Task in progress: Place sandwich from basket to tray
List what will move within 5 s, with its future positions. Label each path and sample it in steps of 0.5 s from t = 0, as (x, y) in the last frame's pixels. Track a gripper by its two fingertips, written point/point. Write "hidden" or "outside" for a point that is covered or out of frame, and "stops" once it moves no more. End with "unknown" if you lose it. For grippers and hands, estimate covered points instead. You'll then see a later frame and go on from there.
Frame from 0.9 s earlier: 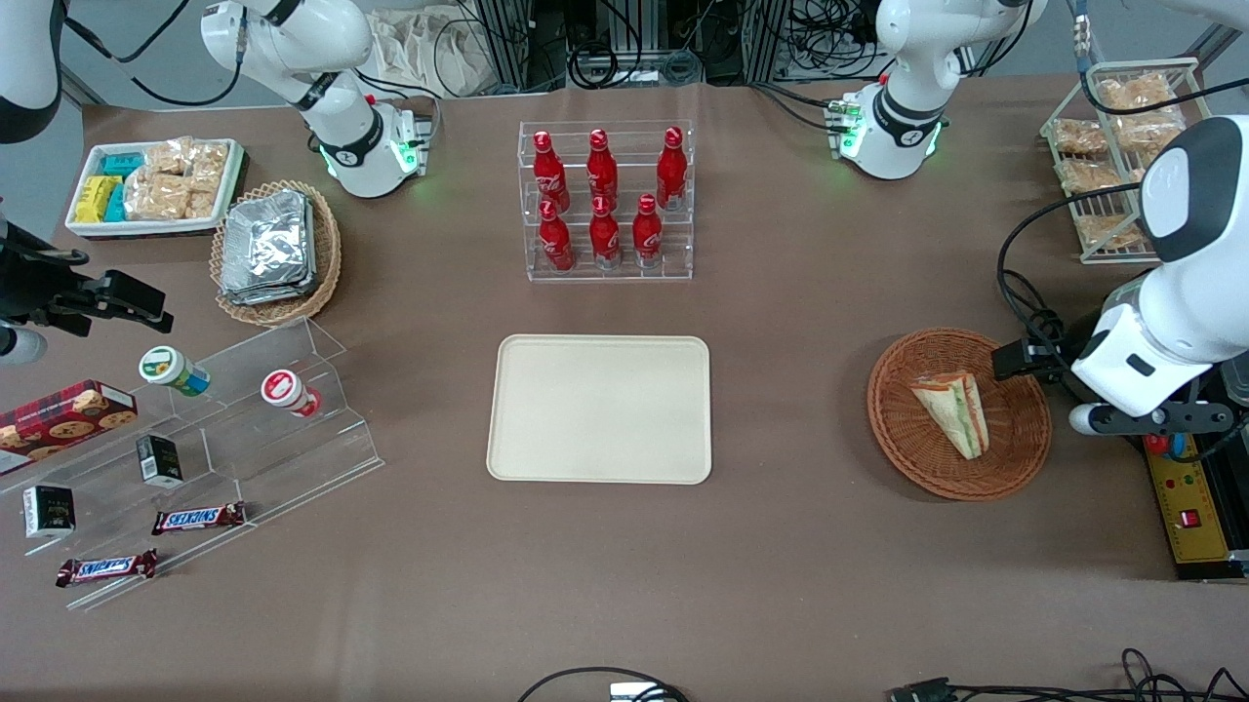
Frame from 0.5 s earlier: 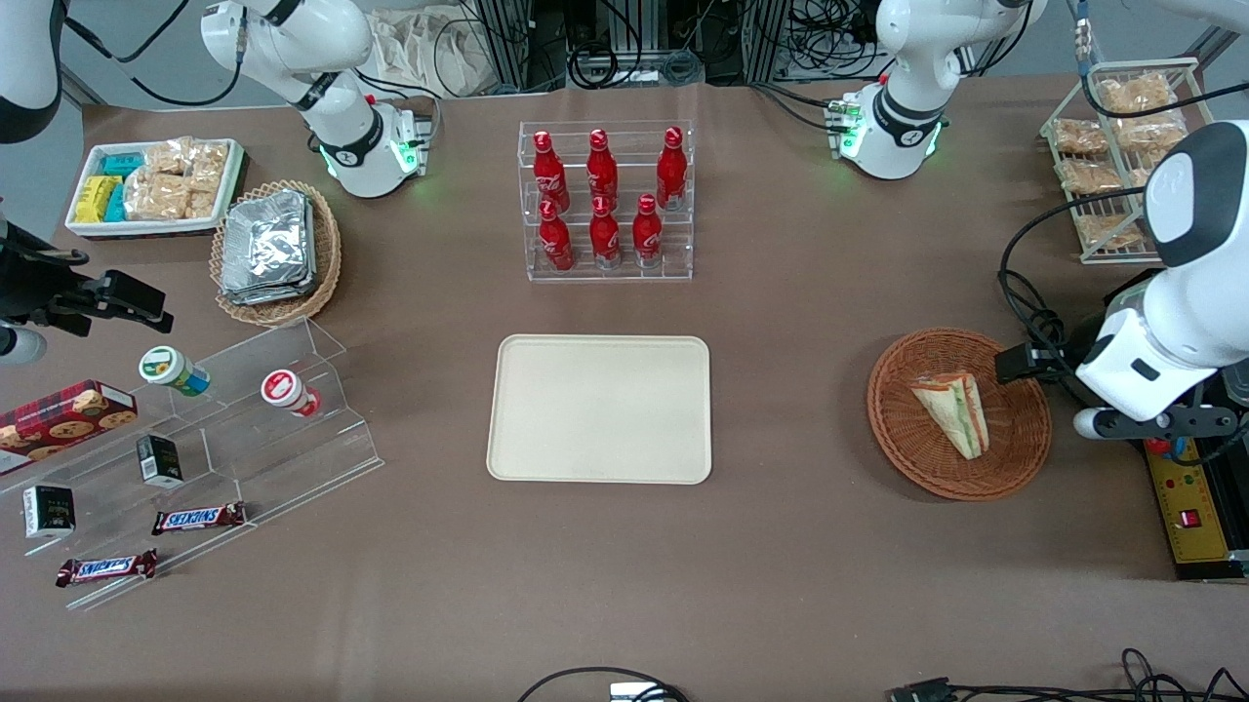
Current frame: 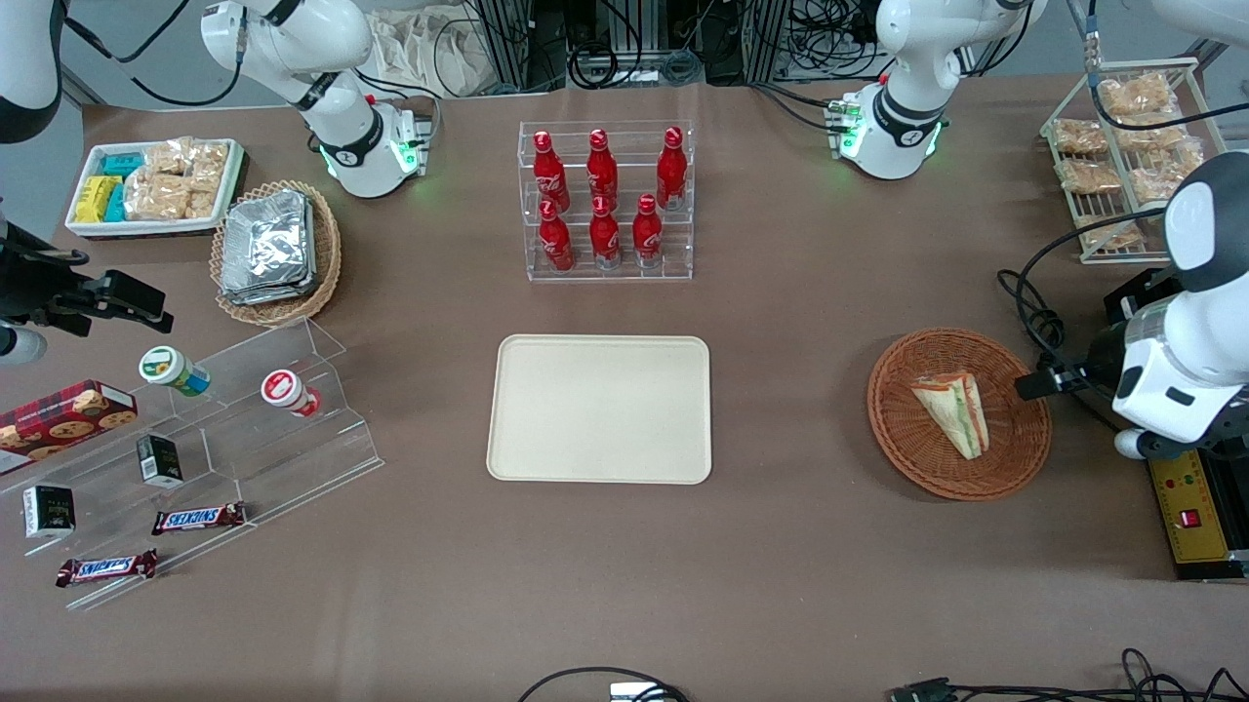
wrapped triangular sandwich: (952, 411) (952, 411) (952, 411) (952, 411) (952, 411) (952, 411) (953, 410) (958, 400) (949, 387) (844, 391) (714, 418)
gripper: (1022, 389)/(1089, 368) (1012, 405)/(1066, 371) (982, 417)/(1031, 386) (958, 408)/(1004, 380) (952, 403)/(995, 374) (944, 396)/(986, 368) (944, 396)/(979, 373) (959, 384)/(971, 375) (949, 370)/(962, 364) (842, 343)/(853, 341) (709, 382)/(719, 381)

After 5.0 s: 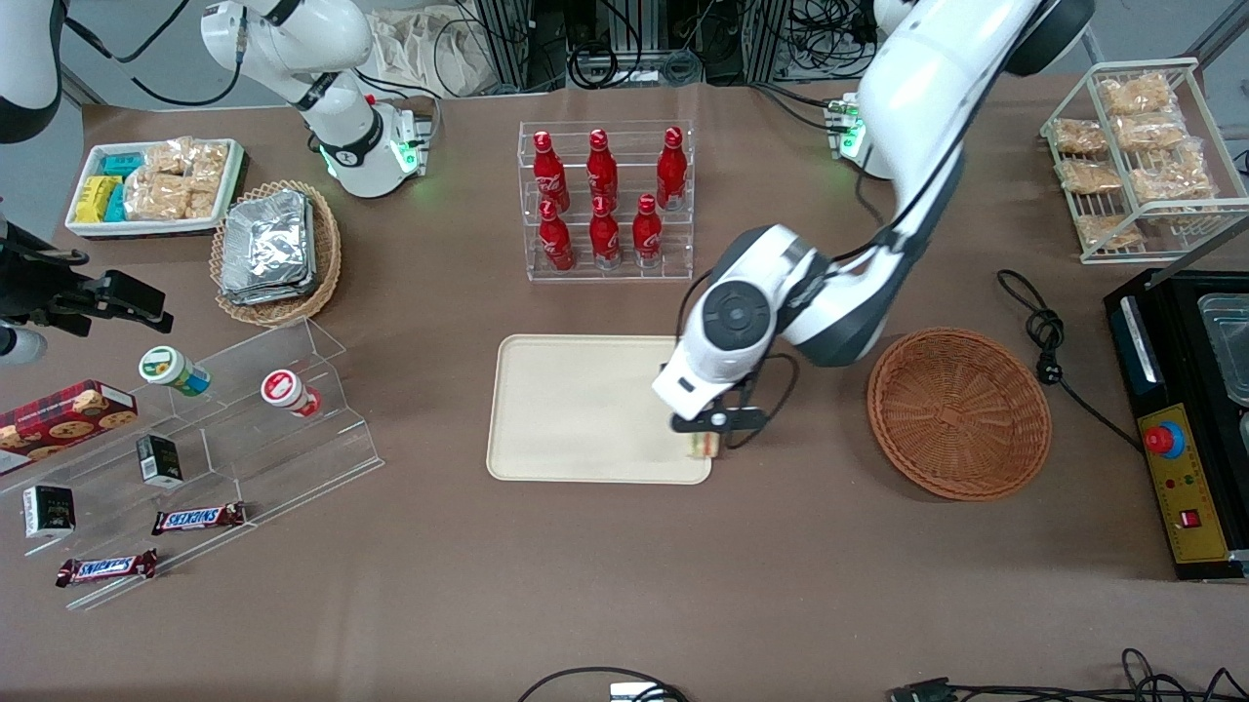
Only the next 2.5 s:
wrapped triangular sandwich: (701, 421) (677, 419) stops
gripper: (699, 384)/(709, 384) (674, 391)/(683, 391) (665, 373)/(710, 367) (719, 303)/(779, 290) (862, 288)/(932, 283) (983, 285)/(1057, 278)

